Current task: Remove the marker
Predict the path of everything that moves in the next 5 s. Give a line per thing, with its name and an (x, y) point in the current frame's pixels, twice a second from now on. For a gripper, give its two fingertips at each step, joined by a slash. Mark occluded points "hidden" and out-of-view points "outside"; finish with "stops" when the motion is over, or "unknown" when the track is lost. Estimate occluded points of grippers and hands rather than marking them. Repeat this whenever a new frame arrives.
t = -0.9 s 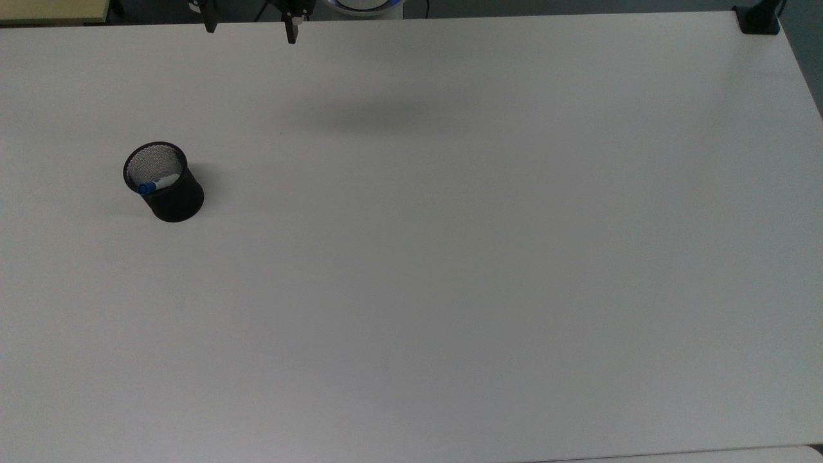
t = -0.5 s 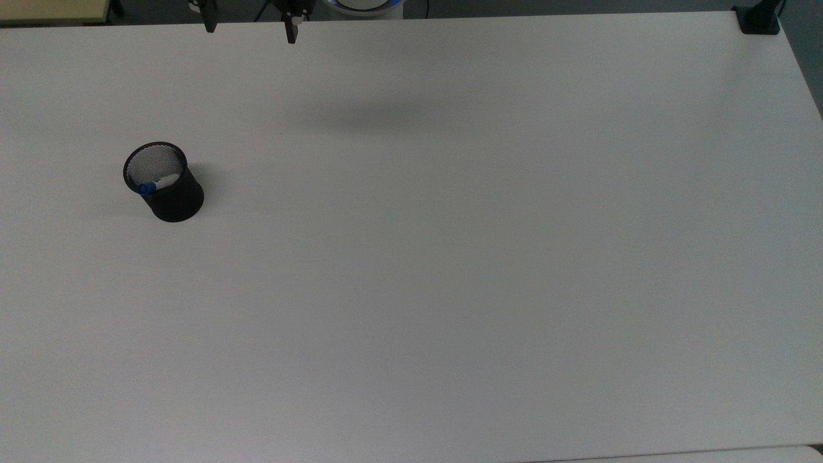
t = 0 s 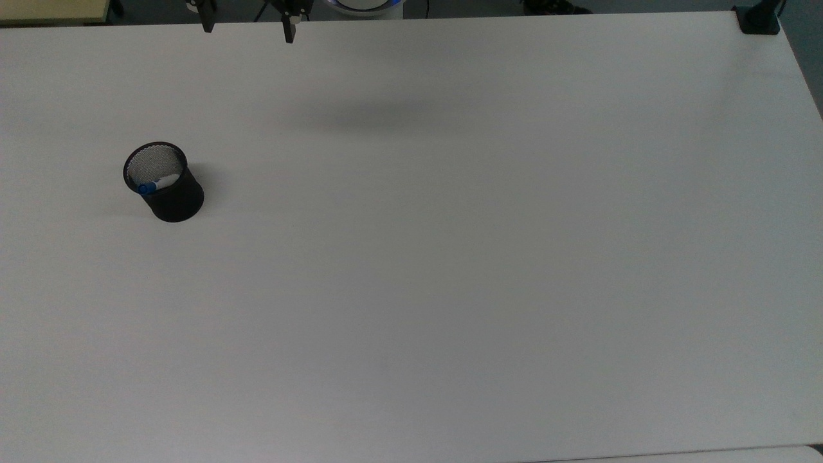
white marker with blue cap: (163, 183) (163, 183) (163, 183) (163, 183) (163, 183) (157, 179) (132, 119) (259, 68) (372, 160) (393, 185) (415, 197)
gripper: (213, 29)/(286, 38) (124, 42)/(200, 42) (75, 114)/(148, 119) (106, 171)/(163, 176) (130, 204)/(159, 207) (135, 204)/(146, 206) (102, 129)/(115, 130) (241, 88)/(252, 87) (360, 192)/(370, 191) (390, 231)/(399, 231) (389, 236)/(420, 235)

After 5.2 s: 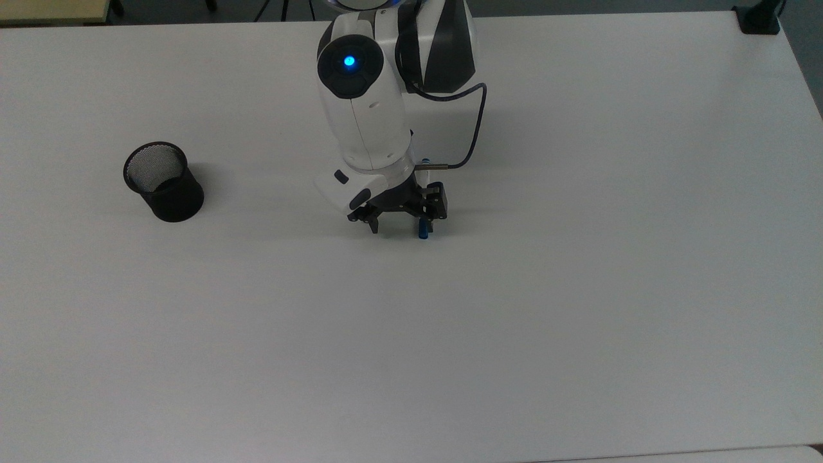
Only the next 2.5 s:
white marker with blue cap: (424, 199) (407, 199) (412, 198) (417, 198) (409, 198) (405, 198)
gripper: (379, 234)/(428, 232) (363, 216)/(422, 214) (282, 69)/(353, 72) (236, 0)/(307, 7) (234, 34)/(306, 39) (234, 41)/(307, 45)

